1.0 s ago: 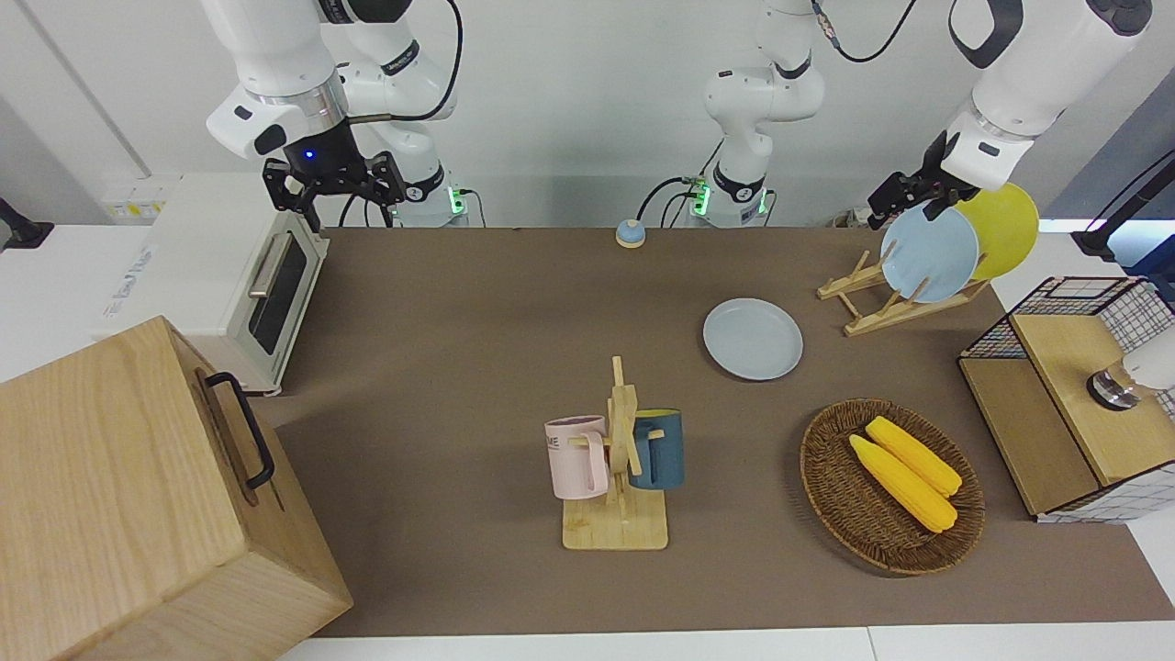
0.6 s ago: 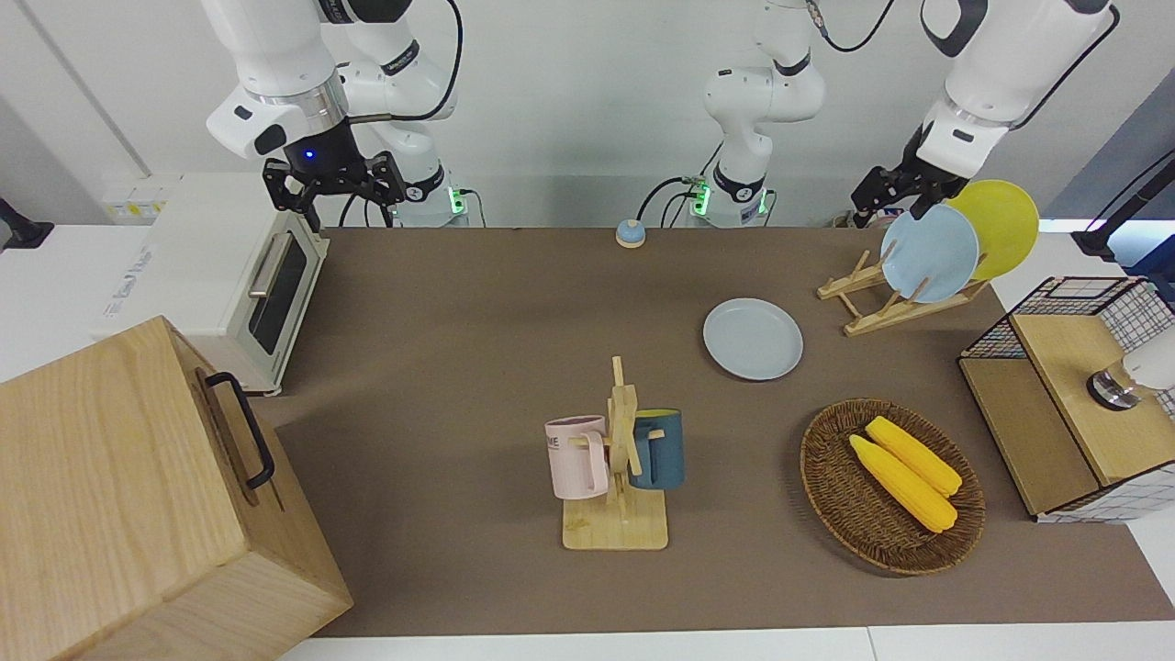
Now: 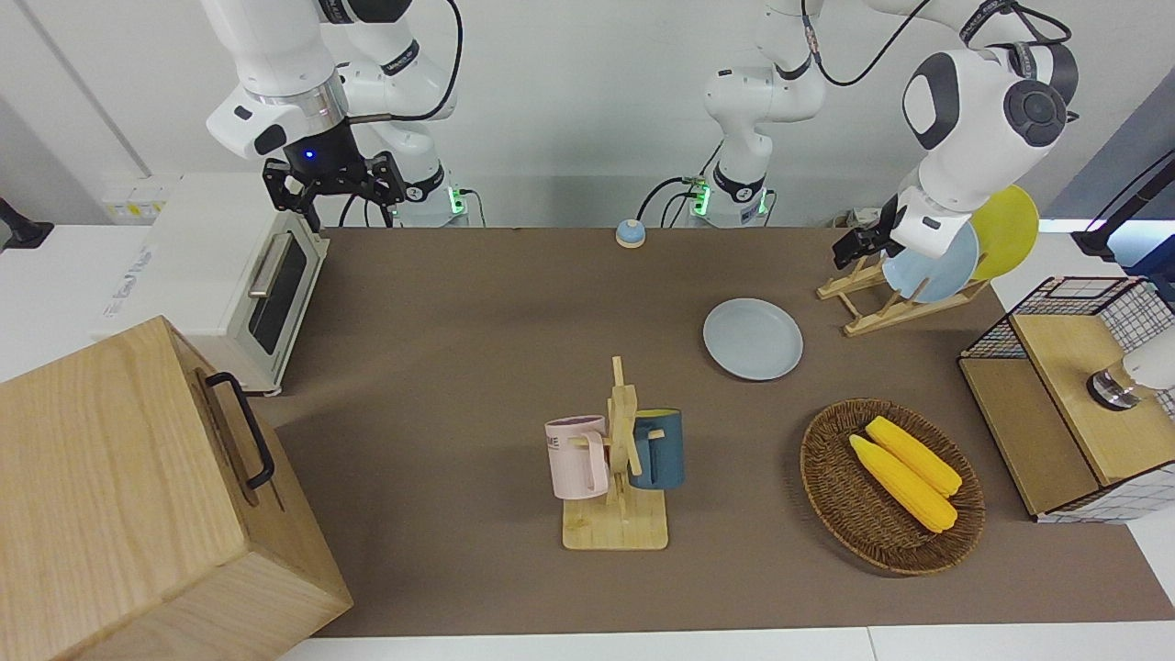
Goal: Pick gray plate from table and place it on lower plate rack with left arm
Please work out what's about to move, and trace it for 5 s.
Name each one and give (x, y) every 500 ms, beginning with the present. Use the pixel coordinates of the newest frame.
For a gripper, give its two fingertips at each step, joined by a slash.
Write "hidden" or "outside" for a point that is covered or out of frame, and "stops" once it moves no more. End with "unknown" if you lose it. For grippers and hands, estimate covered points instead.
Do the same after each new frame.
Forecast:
gray plate: (753, 338) (753, 338) (753, 338) (753, 338) (753, 338) (753, 339) (753, 340) (757, 345) (768, 340) (807, 314) (856, 273)
right gripper: (839, 266)/(887, 257) (815, 302)/(851, 295) (789, 321)/(810, 316) (779, 328)/(793, 323) (776, 329)/(788, 326) (780, 330)/(789, 329) (784, 330)/(789, 332) (792, 330)/(797, 334) (803, 323)/(808, 325) (838, 290)/(843, 295) (864, 249)/(871, 253)

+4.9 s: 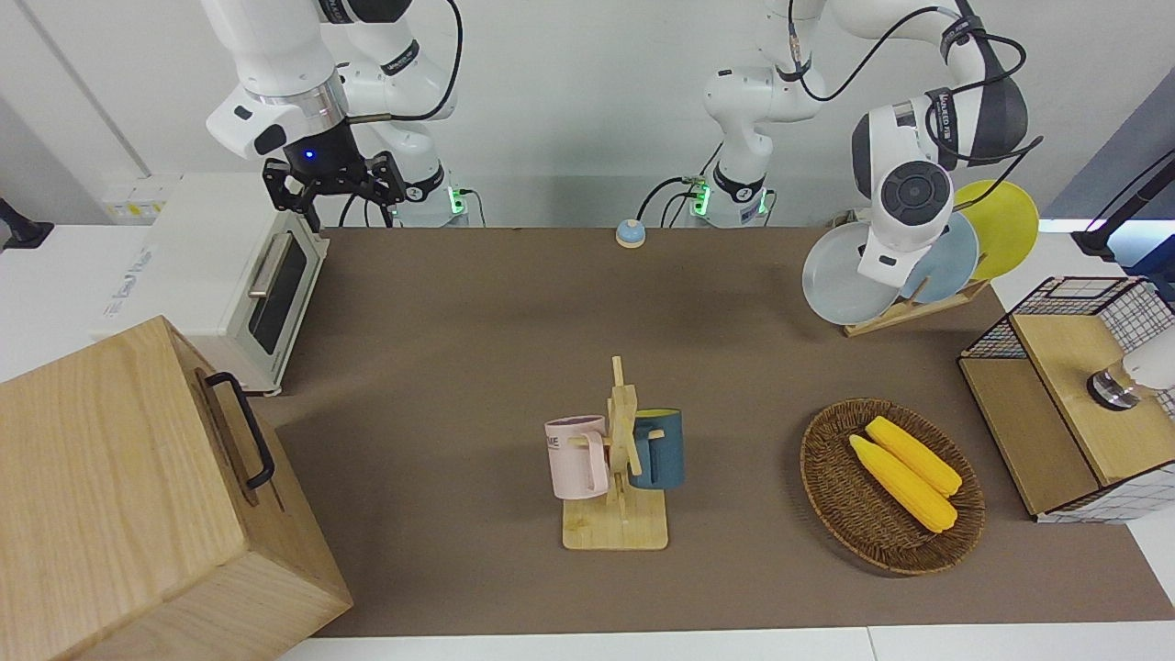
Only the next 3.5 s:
gray plate: (854, 274) (868, 267) (898, 257) (882, 269) (870, 277) stops
right gripper: (863, 250)/(870, 253) (870, 245)/(877, 248) (894, 237)/(901, 241) (875, 254)/(882, 258) (859, 263)/(867, 266) (847, 263)/(868, 265) (827, 271)/(864, 264) (877, 245)/(932, 233)

